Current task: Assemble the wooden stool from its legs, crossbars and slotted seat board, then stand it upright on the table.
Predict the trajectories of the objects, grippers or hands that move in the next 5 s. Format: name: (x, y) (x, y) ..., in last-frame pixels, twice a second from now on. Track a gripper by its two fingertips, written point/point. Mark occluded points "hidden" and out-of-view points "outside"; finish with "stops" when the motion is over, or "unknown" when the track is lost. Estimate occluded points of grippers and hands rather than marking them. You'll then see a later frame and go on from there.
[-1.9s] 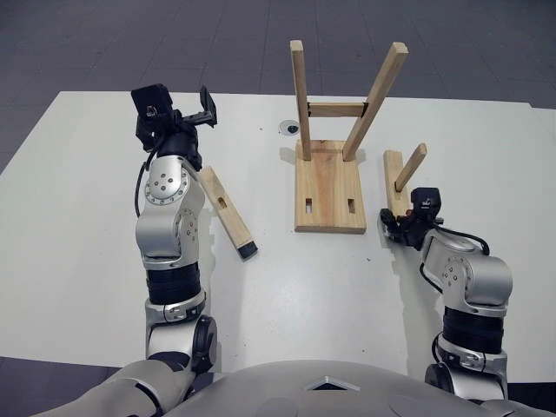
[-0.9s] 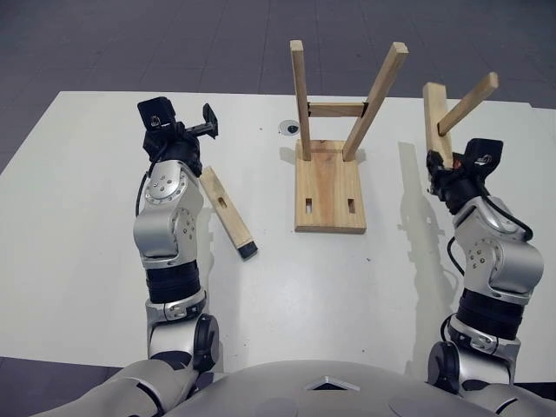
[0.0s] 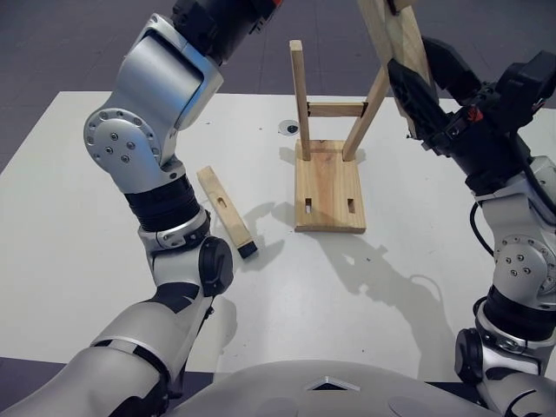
wooden leg with crossbar: (398, 39) (377, 47) (376, 49) (353, 56) (312, 73) (280, 99) (281, 120) (280, 131) (280, 142) (280, 149) (282, 155)
left gripper: outside outside outside (273, 0)/(300, 0) (249, 8)/(274, 7) (227, 46)/(249, 43) (237, 71)/(257, 71) (239, 84)/(259, 84) (240, 97)/(261, 97) (241, 108)/(265, 108) (243, 118)/(271, 117)
right gripper: (390, 60)/(423, 37) (367, 83)/(398, 59) (363, 91)/(393, 66) (355, 126)/(384, 98) (348, 200)/(374, 169) (356, 233)/(379, 213) (332, 228)/(357, 209) (326, 225)/(353, 207) (321, 222)/(348, 206) (319, 214)/(349, 197) (319, 202)/(352, 183)

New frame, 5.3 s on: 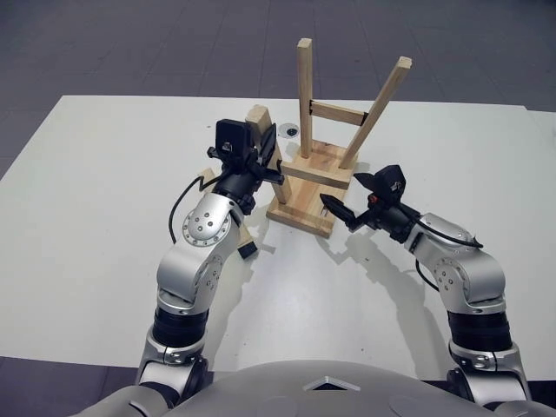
wooden seat board with two attached legs: (326, 156) (321, 155) (317, 152) stops
wooden leg with crossbar: (282, 159) (273, 154) (259, 146) (242, 139) stops
slotted wooden leg: (228, 212) (228, 212) (228, 212) (227, 212) (213, 201) (166, 132) (120, 64) (202, 33) (257, 26) (264, 29) (287, 51)
left gripper: (243, 124)/(275, 123) (229, 144)/(270, 144) (197, 135)/(253, 134) (170, 184)/(222, 184) (197, 194)/(231, 200) (148, 133)/(185, 135) (99, 72)/(139, 70) (183, 22)/(224, 40) (239, 7)/(278, 37) (247, 12)/(284, 42) (195, 15)/(237, 36)
right gripper: (320, 195)/(354, 175) (315, 195)/(349, 177) (314, 195)/(348, 178) (323, 200)/(358, 186) (324, 182)/(359, 169) (355, 117)/(384, 109) (386, 52)/(410, 48) outside outside outside outside

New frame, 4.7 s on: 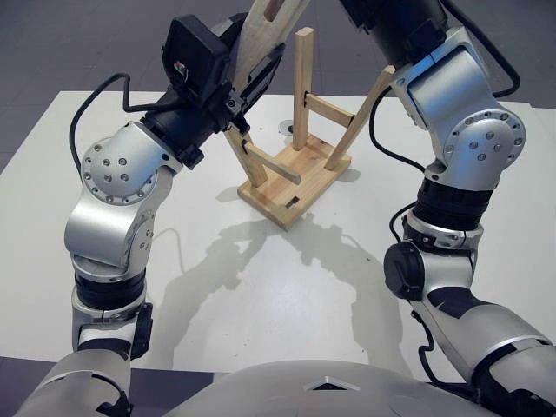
wooden seat board with two attached legs: (313, 152) (313, 152) (313, 152) (313, 152) (312, 151) (311, 150) (311, 152) (310, 153) (308, 154) (300, 154) (292, 153)
wooden leg with crossbar: (243, 139) (244, 139) (244, 139) (247, 141) (263, 150) (279, 159) (289, 166) (293, 171) (294, 172) (290, 171) (287, 169)
slotted wooden leg: (266, 30) (302, 65) (338, 101) (368, 131) (378, 140) (387, 148) (389, 151) (385, 152) (382, 152) (371, 149) (360, 145)
left gripper: (248, 13)/(285, 43) (160, 17)/(205, 31) (71, 21)/(125, 18) (4, 25)/(65, 9) (25, 31)/(88, 14) (45, 37)/(112, 19) (71, 40)/(140, 25) (109, 48)/(180, 38) (123, 40)/(196, 32) (140, 20)/(223, 16) (158, 0)/(249, 0)
right gripper: outside outside outside (382, 85)/(406, 88) (396, 95)/(418, 100) (410, 106)/(431, 112) (409, 111)/(431, 117) (398, 112)/(421, 119) (391, 114)/(415, 119) (375, 113)/(398, 116) (359, 112)/(381, 113)

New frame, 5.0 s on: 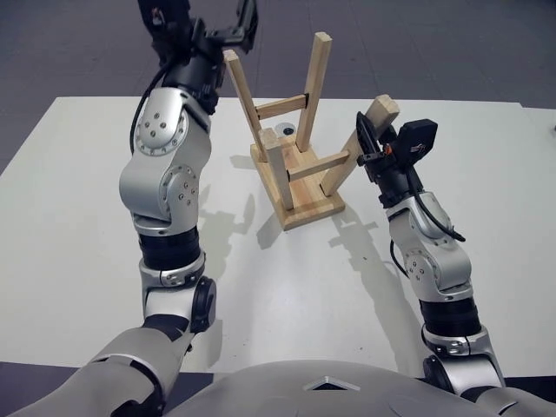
wooden seat board with two attached legs: (292, 153) (283, 152) (281, 150) (285, 148) (293, 149) (295, 148) (297, 146) (300, 148) (303, 149) (285, 160) (231, 198)
wooden leg with crossbar: (287, 169) (278, 166) (279, 165) (285, 163) (291, 164) (288, 162) (287, 159) (299, 162) (308, 165) (306, 170) (304, 181)
slotted wooden leg: (360, 145) (349, 142) (351, 141) (358, 138) (367, 141) (366, 143) (364, 144) (372, 141) (378, 137) (358, 138) (293, 118)
left gripper: (158, 0)/(249, 0) (216, 0)/(313, 0) (189, 0)/(283, 0) (88, 4)/(171, 0) (50, 17)/(125, 0) (79, 73)/(149, 59) (124, 128)/(189, 121) (200, 135)/(258, 140) (219, 146)/(271, 164) (164, 150)/(218, 151) (248, 140)/(294, 169)
right gripper: (359, 112)/(381, 113) (343, 115)/(368, 114) (351, 124)/(387, 116) (458, 31)/(500, 30) (381, 15)/(425, 20) (402, 49)/(453, 58) (440, 89)/(498, 98) (398, 122)/(450, 127) (406, 119)/(451, 119) (416, 133)/(468, 137) (351, 127)/(392, 120)

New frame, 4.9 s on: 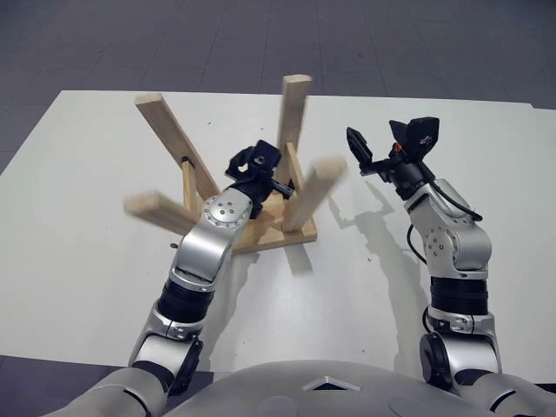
wooden seat board with two attached legs: (224, 202) (258, 178) (248, 193) (248, 190) (248, 190) (249, 190) (255, 187) (265, 181) (264, 180) (262, 178) (241, 175)
wooden leg with crossbar: (310, 191) (281, 142) (326, 210) (322, 204) (323, 204) (325, 202) (336, 192) (350, 187) (347, 181) (341, 171) (320, 132)
slotted wooden leg: (291, 129) (301, 76) (346, 142) (338, 139) (339, 139) (340, 138) (343, 133) (354, 129) (350, 126) (343, 122) (319, 143)
left gripper: (252, 148)/(296, 178) (233, 109)/(287, 133) (235, 86)/(291, 108) outside outside (100, 80)/(160, 102) (119, 92)/(171, 114) (153, 109)/(183, 137) (201, 125)/(223, 146) (213, 109)/(229, 128) (213, 51)/(222, 56)
right gripper: (348, 128)/(389, 121) (361, 124)/(405, 119) (361, 134)/(400, 121) (392, 72)/(438, 69) (353, 157)/(379, 131) (325, 217)/(336, 177) (342, 185)/(356, 163) (360, 183)/(373, 161) (356, 174)/(370, 151) (347, 157)/(360, 136) (329, 87)/(340, 81)

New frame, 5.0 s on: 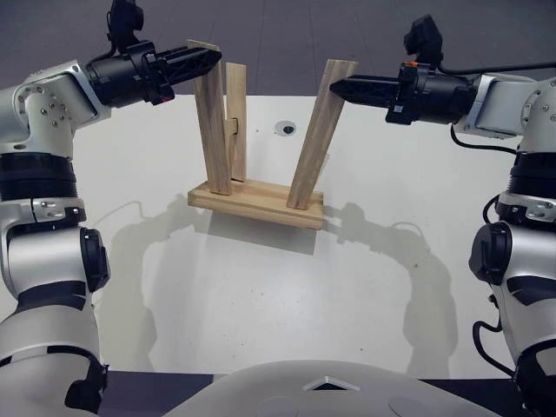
wooden seat board with two attached legs: (241, 175) (234, 213) (240, 216) (239, 216) (238, 214) (238, 214) (238, 214) (238, 214) (238, 214) (241, 211) (245, 207)
wooden leg with crossbar: (320, 132) (304, 162) (306, 164) (305, 162) (304, 160) (304, 160) (305, 160) (305, 160) (305, 160) (309, 155) (313, 150)
slotted wooden leg: (319, 143) hidden (296, 193) (295, 192) (295, 190) (295, 189) (295, 189) (295, 189) (295, 189) (298, 187) (303, 185)
left gripper: (213, 51)/(222, 56) (218, 109)/(227, 107) (231, 130)/(241, 125) (230, 128)/(240, 122) (220, 114)/(230, 107) (193, 99)/(203, 95) (142, 115)/(157, 127) (165, 190)/(187, 240) (176, 210)/(195, 260) (181, 209)/(198, 249) (184, 203)/(199, 231)
right gripper: (329, 87)/(340, 81) (306, 112)/(314, 117) (305, 117)/(316, 125) (303, 120)/(320, 134) (301, 118)/(318, 135) (312, 113)/(328, 127) (357, 130)/(367, 116) (366, 244)/(372, 195) (340, 256)/(344, 207) (333, 245)/(340, 205) (331, 229)/(341, 200)

